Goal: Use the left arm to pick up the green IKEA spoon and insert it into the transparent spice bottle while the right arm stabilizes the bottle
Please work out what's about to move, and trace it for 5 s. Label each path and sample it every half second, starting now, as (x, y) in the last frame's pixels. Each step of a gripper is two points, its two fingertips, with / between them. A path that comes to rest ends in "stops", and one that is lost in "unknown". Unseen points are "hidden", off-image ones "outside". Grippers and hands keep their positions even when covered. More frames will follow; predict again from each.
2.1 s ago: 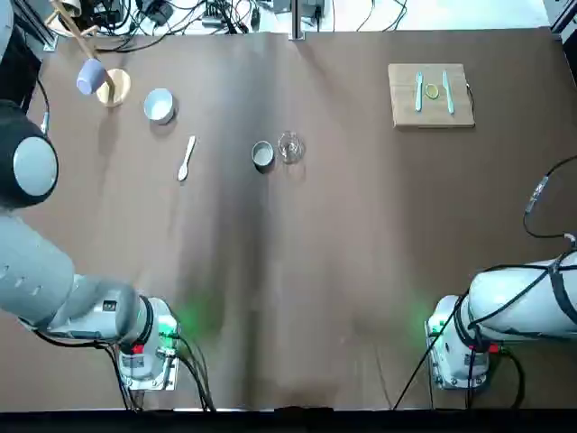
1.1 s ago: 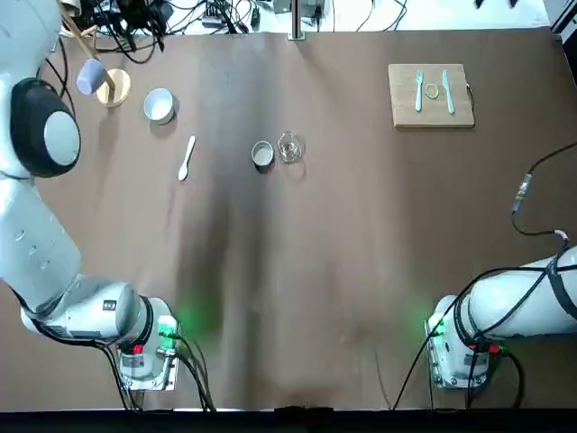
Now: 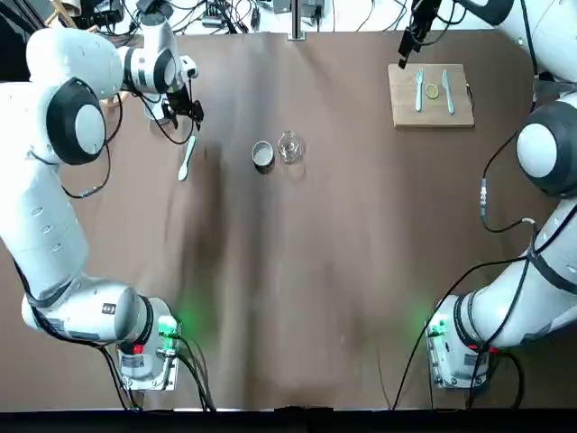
light green plastic spoon: (187, 159) (187, 159) (187, 159) (187, 159) (188, 155) (189, 131) (195, 124) (196, 116) (204, 105) (213, 95) (226, 80)
left gripper: (176, 128)/(198, 130) (178, 140)/(197, 142) (183, 144)/(195, 145) (187, 147)/(194, 148) (188, 143)/(194, 143) (188, 119)/(194, 120) (195, 112)/(201, 113) (196, 105)/(203, 106) (205, 94)/(211, 95) (215, 82)/(221, 84) (229, 64)/(234, 68)
right gripper: (401, 68)/(414, 53) (397, 72)/(404, 60) (382, 73)/(390, 76) (366, 74)/(375, 93) (348, 90)/(358, 111) (333, 111)/(339, 135) (321, 128)/(323, 154) (317, 133)/(316, 159) (310, 132)/(309, 158) (304, 132)/(304, 158) (297, 136)/(298, 163)

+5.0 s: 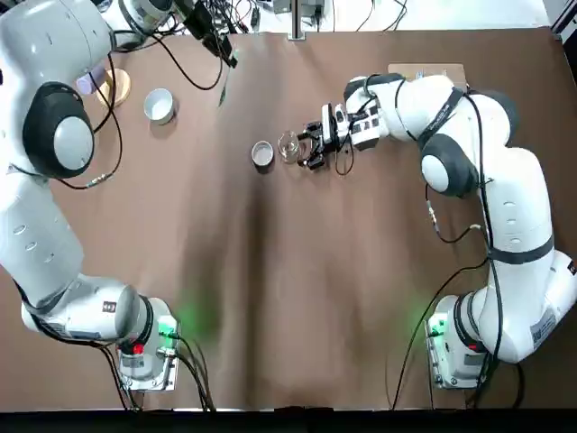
light green plastic spoon: (226, 80) (251, 71) (270, 61) (274, 85) (278, 108) (281, 126) (282, 135) (281, 141) stops
left gripper: (229, 64)/(234, 68) (255, 57)/(256, 63) (271, 49)/(271, 55) (274, 72)/(273, 79) (276, 96)/(275, 102) (278, 115)/(277, 121) (280, 125)/(278, 131) (280, 131)/(279, 136) (280, 135)/(278, 140) (281, 125)/(275, 146) (273, 103)/(264, 129)
right gripper: (297, 136)/(298, 163) (290, 139)/(294, 165) (287, 142)/(290, 169) (286, 142)/(290, 169) (286, 142)/(289, 169) (286, 142)/(288, 169) (286, 142)/(288, 169) (286, 142)/(288, 169) (286, 142)/(288, 169) (286, 142)/(288, 169) (289, 139)/(291, 166)

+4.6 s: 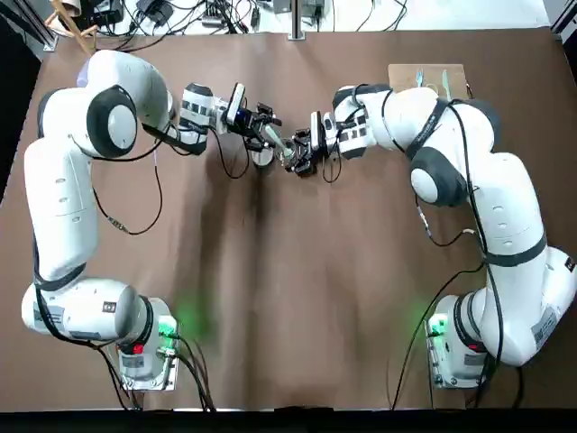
left gripper: (281, 123)/(274, 147) (271, 98)/(261, 124) (261, 73)/(249, 101) (243, 42)/(231, 64) (229, 30)/(219, 49) (209, 25)/(205, 40) (174, 28)/(179, 36) (139, 30)/(154, 32) (113, 32)/(135, 30) outside outside
right gripper: (286, 142)/(288, 169) (290, 138)/(292, 165) (295, 134)/(296, 161) (311, 133)/(314, 159) (338, 117)/(342, 140) (369, 84)/(372, 102) (391, 65)/(401, 75) (412, 45)/(430, 48) (434, 28)/(459, 26) (454, 16)/(485, 17) (468, 19)/(500, 19)

